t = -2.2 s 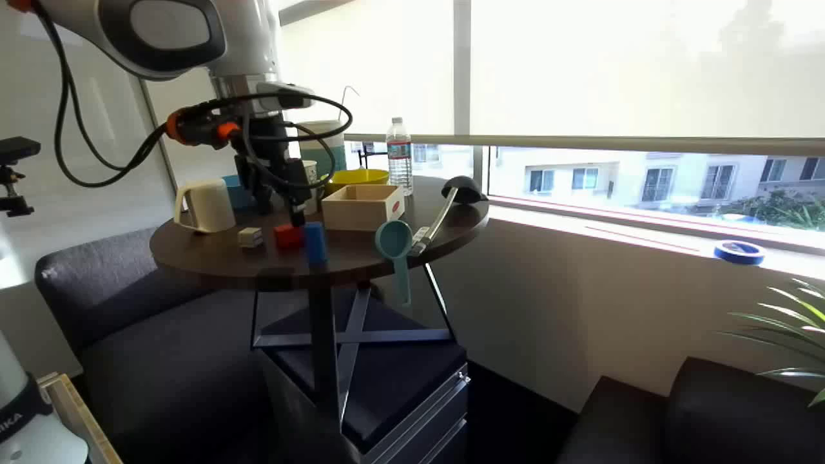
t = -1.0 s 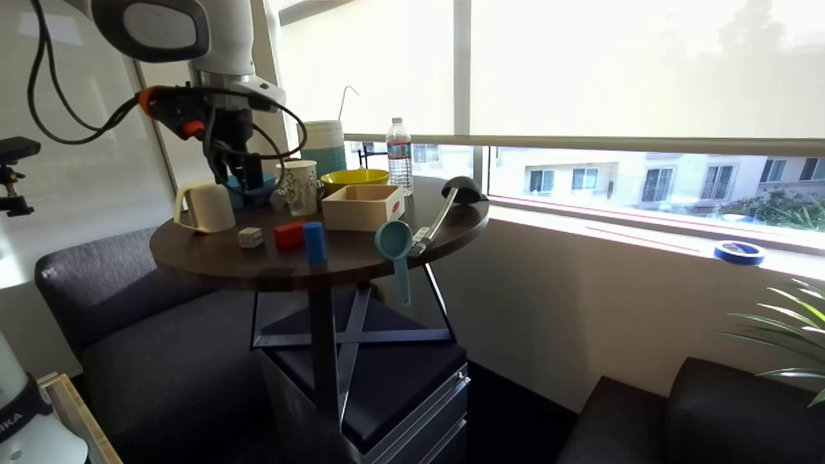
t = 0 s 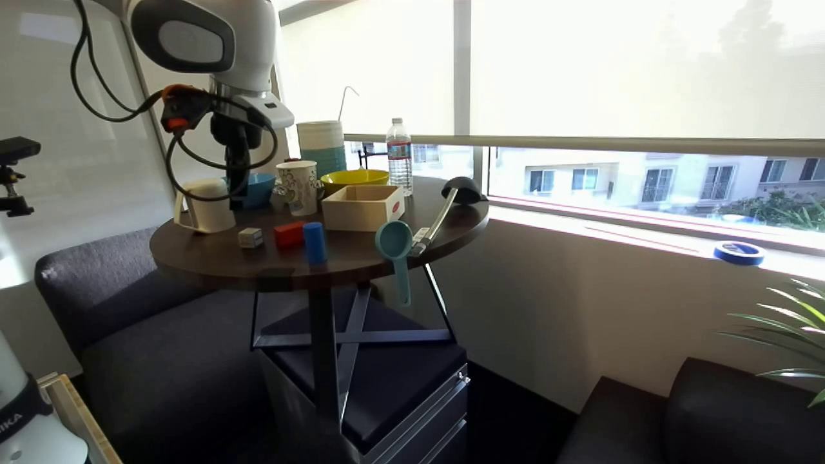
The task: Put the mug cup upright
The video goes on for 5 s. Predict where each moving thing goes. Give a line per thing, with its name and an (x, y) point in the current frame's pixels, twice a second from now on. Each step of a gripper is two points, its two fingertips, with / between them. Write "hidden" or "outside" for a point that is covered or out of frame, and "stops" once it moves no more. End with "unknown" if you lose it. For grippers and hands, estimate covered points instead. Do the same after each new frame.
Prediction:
gripper: (236, 209)/(234, 186) (223, 208)/(224, 183) (216, 212)/(228, 187) (207, 209)/(229, 187) (197, 210)/(223, 191) (193, 212)/(220, 195) (189, 208)/(216, 192) (188, 208)/(216, 194) (189, 207)/(217, 194) (190, 200)/(214, 185) (185, 198)/(204, 184)

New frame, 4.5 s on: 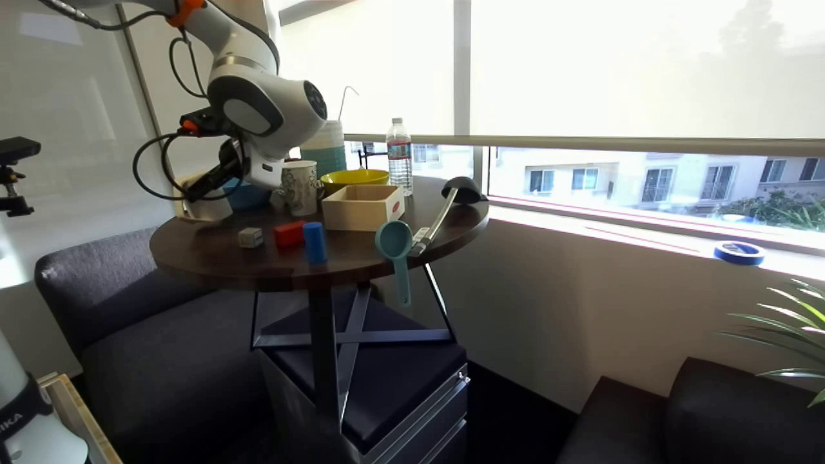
white mug: (204, 197) (209, 197) (219, 199) (234, 207) (230, 210) stops
gripper: (189, 200)/(213, 185) (185, 197)/(204, 184) (209, 199)/(223, 186) (221, 209)/(236, 198) (214, 212)/(229, 201) (213, 199)/(229, 186) (216, 178)/(236, 161) (210, 186)/(242, 166) (210, 203)/(247, 186) (210, 212)/(250, 199) (206, 212)/(248, 202)

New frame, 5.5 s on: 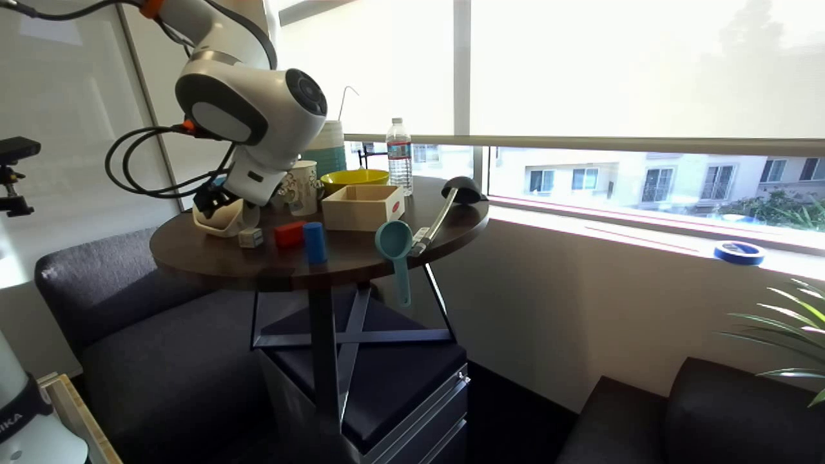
white mug: (227, 211) (231, 210) (234, 206) (219, 202) (195, 200) (190, 202) (216, 200) (242, 195) stops
gripper: (206, 216)/(247, 208) (220, 218)/(238, 214) (227, 213)/(233, 211) (210, 209)/(215, 207) (191, 199)/(195, 198) (192, 199)/(194, 198) (221, 191)/(222, 190) (252, 185)/(251, 184) (254, 188)/(253, 186) (249, 193)/(247, 190) (235, 163)/(222, 157)

